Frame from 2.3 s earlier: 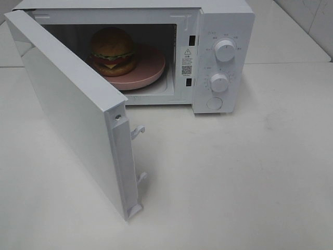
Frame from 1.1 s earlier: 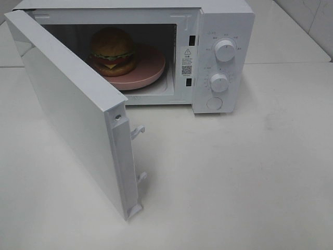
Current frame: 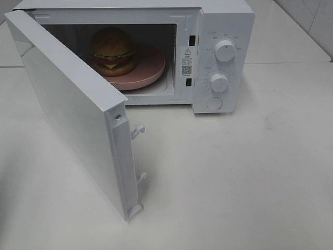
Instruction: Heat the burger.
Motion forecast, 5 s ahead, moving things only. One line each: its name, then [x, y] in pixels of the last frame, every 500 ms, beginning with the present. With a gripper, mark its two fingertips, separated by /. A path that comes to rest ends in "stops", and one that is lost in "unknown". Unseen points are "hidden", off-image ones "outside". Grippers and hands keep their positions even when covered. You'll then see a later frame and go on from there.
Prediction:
white microwave door: [73, 108] [73, 108] [73, 108] [74, 107] [85, 100] [105, 81] [110, 71] [111, 66] stops
left gripper: outside outside [1, 89]/[3, 94] [25, 86]/[27, 91] [55, 74]/[58, 79] [91, 62]/[93, 67] [120, 55]/[123, 59] [141, 52]/[143, 56] [159, 51]/[162, 54] [163, 48]/[167, 51] [168, 53]/[171, 56]

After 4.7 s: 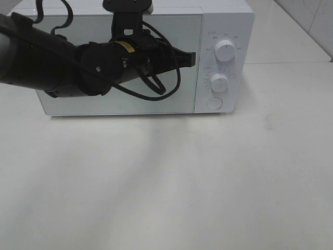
left gripper: [164, 47]/[168, 50] [178, 77]/[181, 80] [178, 126]/[182, 127] [121, 131]/[126, 130] [51, 101]/[55, 99] outside outside outside outside outside outside

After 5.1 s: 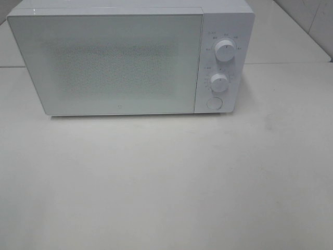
right gripper: outside outside outside [298, 60]/[301, 54] [297, 69]/[308, 67] [284, 80]/[317, 80] [245, 92]/[291, 91] [217, 98]/[261, 97] [216, 93]/[258, 91] [206, 88]/[245, 87] [201, 85]/[239, 84]

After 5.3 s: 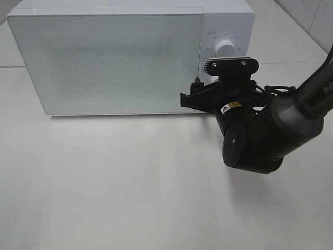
right gripper: [198, 83]/[235, 82] [203, 81]/[235, 81] [209, 81]/[229, 82] [210, 80]/[229, 83] [213, 76]/[226, 89] [221, 73]/[217, 92] [222, 73]/[216, 92] [223, 73]/[217, 94] [226, 71]/[220, 105] [213, 91]/[228, 119] [209, 125]/[228, 132]

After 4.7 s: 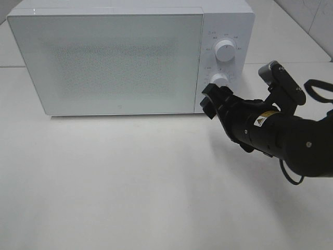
right gripper: [206, 103]/[233, 126] [211, 140]/[226, 137] [237, 148]/[243, 140] outside outside outside outside outside outside outside outside

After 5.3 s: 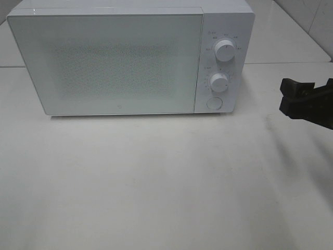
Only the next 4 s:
right gripper: [284, 85]/[331, 83] [257, 101]/[303, 99] [232, 112]/[278, 111] [228, 105]/[262, 107] [238, 103]/[253, 110] [241, 108]/[249, 115] [243, 114]/[244, 120] [233, 109]/[233, 115] [221, 101]/[221, 106]

